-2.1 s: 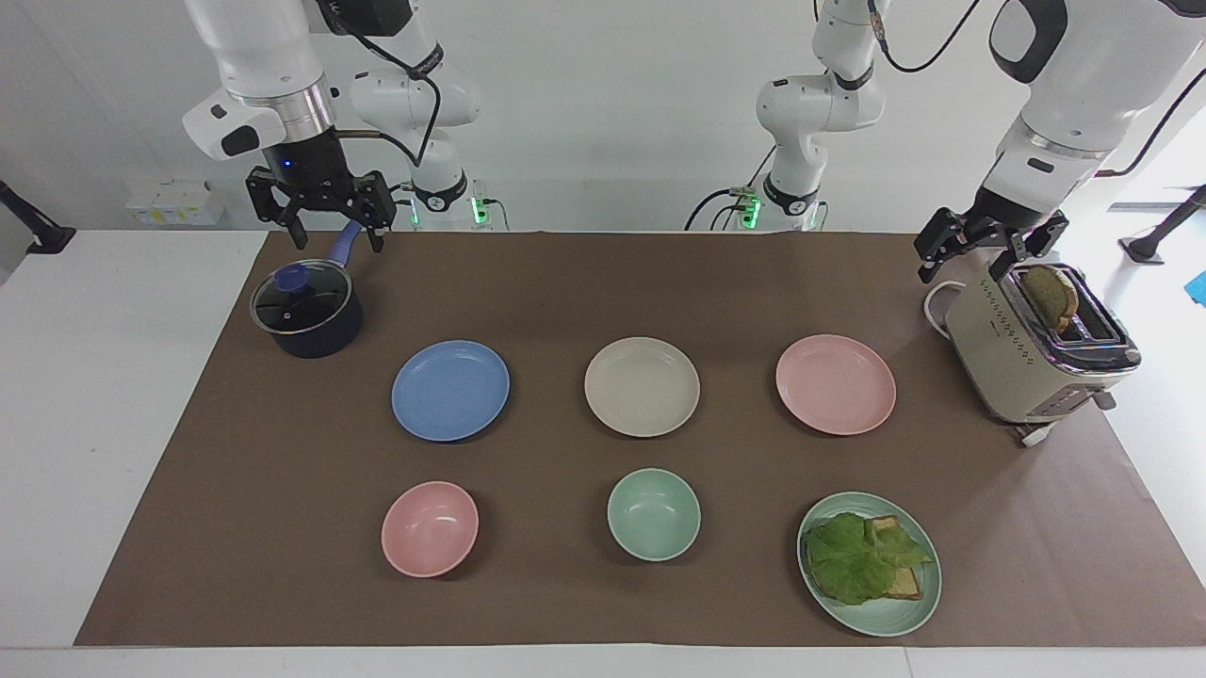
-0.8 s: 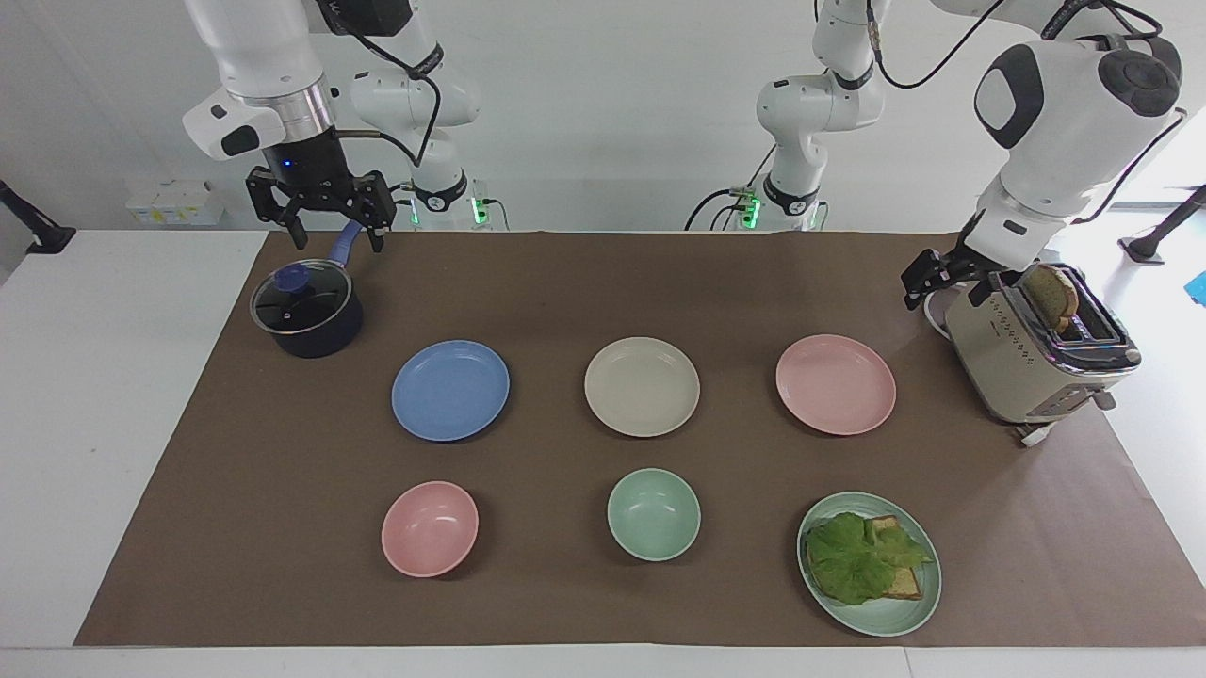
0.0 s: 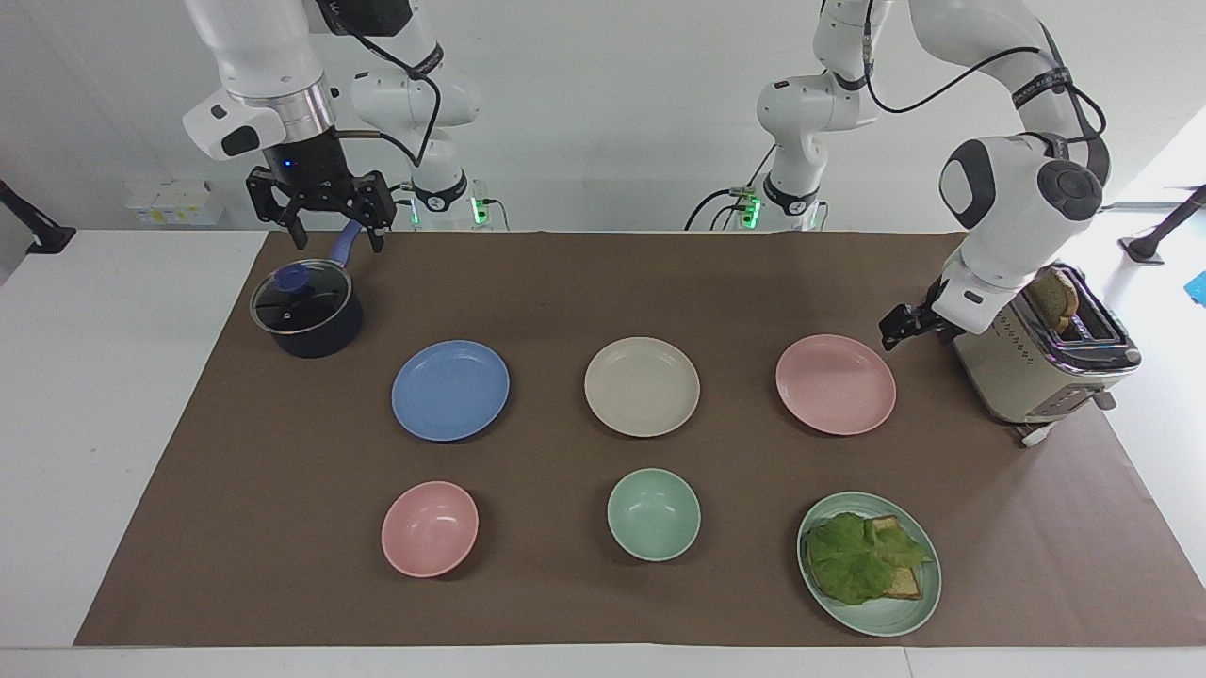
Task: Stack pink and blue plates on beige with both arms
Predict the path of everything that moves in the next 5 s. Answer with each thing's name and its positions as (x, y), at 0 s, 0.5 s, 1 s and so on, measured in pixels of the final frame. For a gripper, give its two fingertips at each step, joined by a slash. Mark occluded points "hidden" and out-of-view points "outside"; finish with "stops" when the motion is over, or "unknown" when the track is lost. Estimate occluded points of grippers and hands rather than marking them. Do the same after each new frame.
pink plate: (835, 384) (835, 384) (835, 384) (826, 370) (745, 356) (648, 368) (643, 382) stops
robot's left gripper: (890, 346)/(942, 340) (875, 375)/(920, 364) (876, 373)/(893, 369) (880, 349)/(882, 348) (794, 334)/(796, 333) (694, 354)/(696, 354) (688, 363)/(711, 358) (782, 365)/(831, 355) (861, 322)/(921, 322) (910, 271)/(976, 273) (923, 271)/(988, 272)

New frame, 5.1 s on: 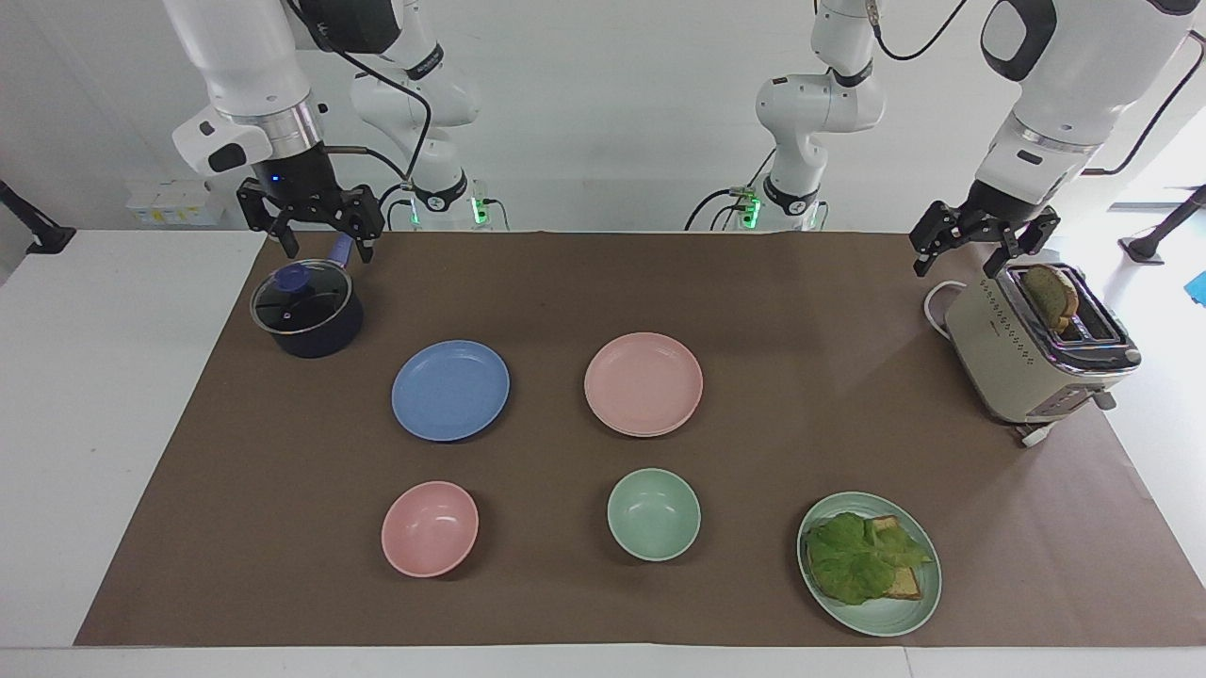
blue plate: (450, 390) (450, 390) (450, 390) (450, 390) (450, 390) (452, 393) (467, 394) (510, 368) (578, 348) (626, 346) (638, 361)
robot's right gripper: (297, 253)/(366, 258) (311, 300)/(374, 305) (339, 363)/(396, 366) (356, 385)/(409, 387) (363, 398)/(411, 399) (391, 401)/(402, 401) (405, 396)/(407, 396) (443, 367)/(445, 367) (518, 346)/(520, 346) (565, 351)/(567, 351) (577, 367)/(579, 366)

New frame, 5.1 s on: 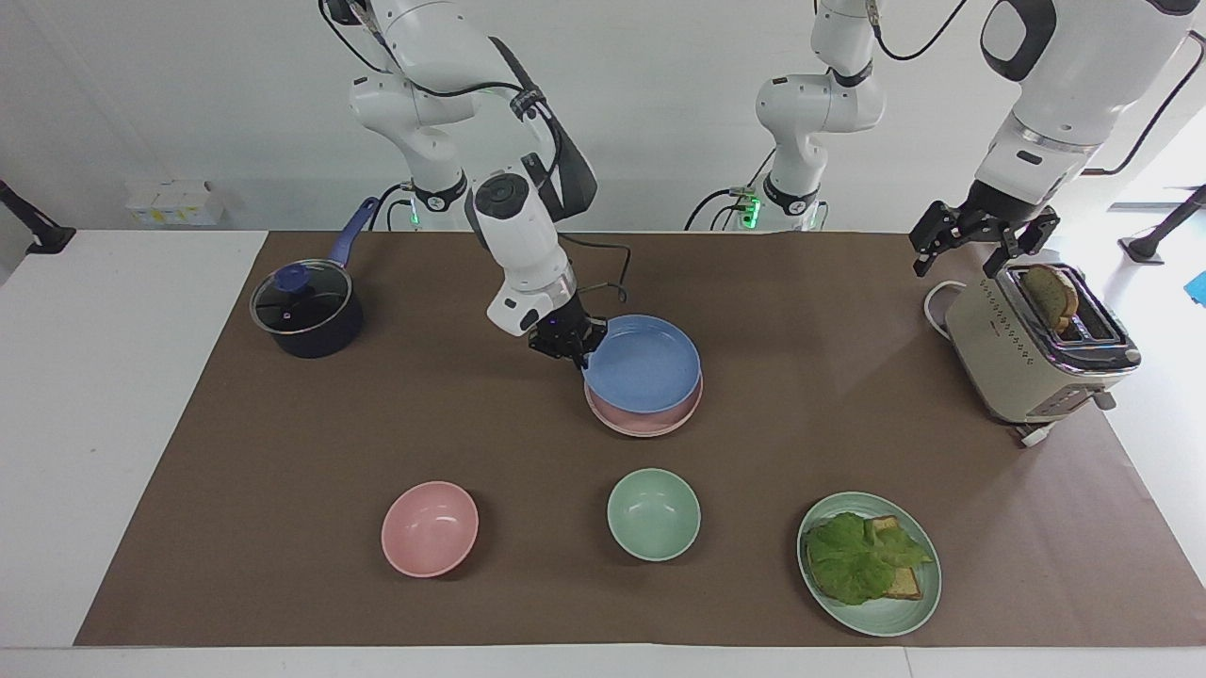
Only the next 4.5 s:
robot's right gripper: (582, 367)/(584, 367) (589, 369)/(591, 369) (585, 372)/(591, 371) (574, 375)/(605, 369) (540, 382)/(592, 373) (424, 346)/(483, 346) (358, 277)/(425, 280) (349, 262)/(417, 266) (333, 242)/(402, 246) (318, 237)/(388, 241)

